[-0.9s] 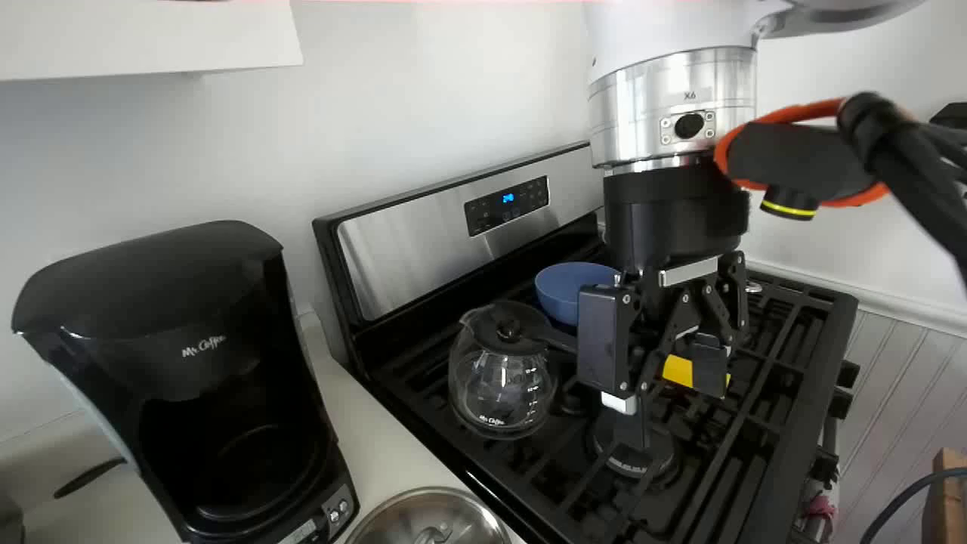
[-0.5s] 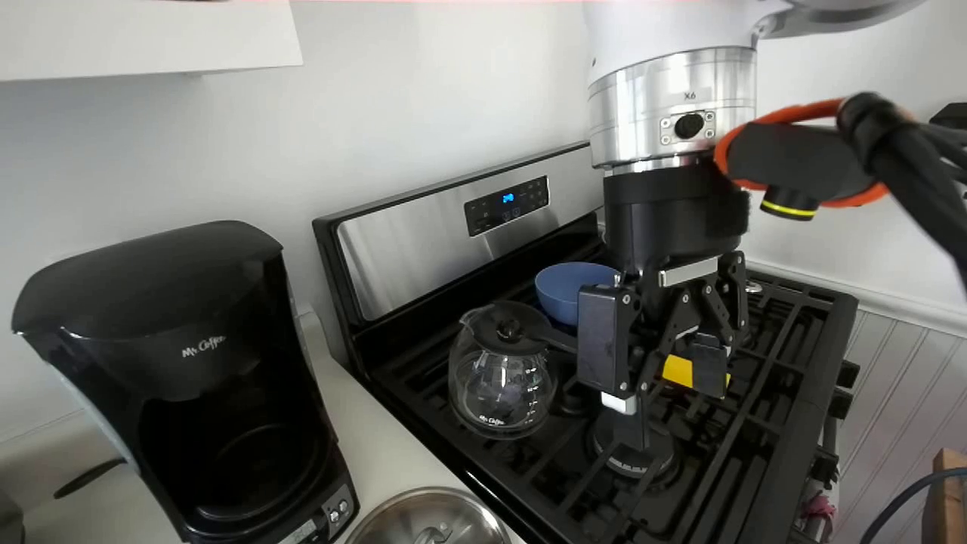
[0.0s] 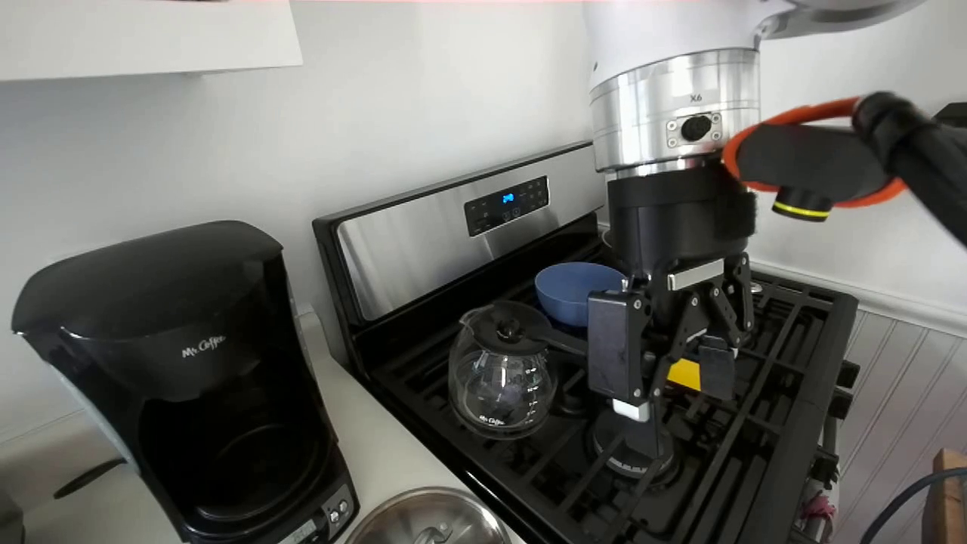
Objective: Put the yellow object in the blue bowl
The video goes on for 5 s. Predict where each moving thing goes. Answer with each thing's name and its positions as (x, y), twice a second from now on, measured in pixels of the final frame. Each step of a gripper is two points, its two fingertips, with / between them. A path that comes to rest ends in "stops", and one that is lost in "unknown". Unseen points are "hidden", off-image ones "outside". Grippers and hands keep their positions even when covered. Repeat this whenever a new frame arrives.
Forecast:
gripper: (716, 392)/(649, 444) (799, 379)/(780, 447) (777, 334)/(743, 377) (773, 315)/(720, 338) (799, 314)/(765, 347) (809, 333)/(802, 365) (773, 326)/(773, 363) (751, 342)/(744, 380) (736, 351)/(717, 385) (728, 365)/(709, 394) (722, 377)/(712, 393)

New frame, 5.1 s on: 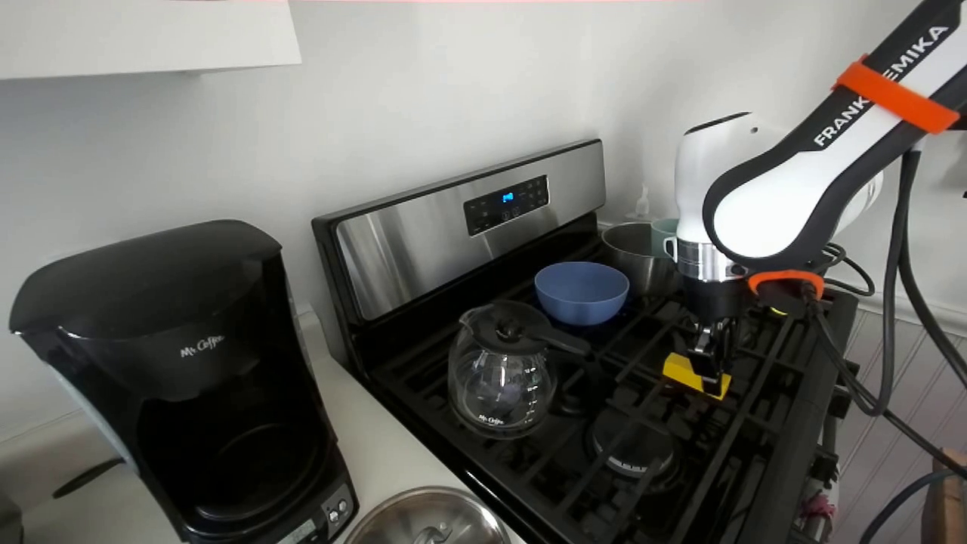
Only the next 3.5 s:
yellow block: (697, 375) (675, 336) (645, 249) (635, 242) (623, 244) (607, 255) (599, 259) (602, 262)
gripper: (721, 380)/(714, 391) (700, 346)/(694, 357) (667, 251)/(656, 258) (656, 250)/(644, 256) (646, 251)/(634, 255) (625, 263)/(613, 267) stops

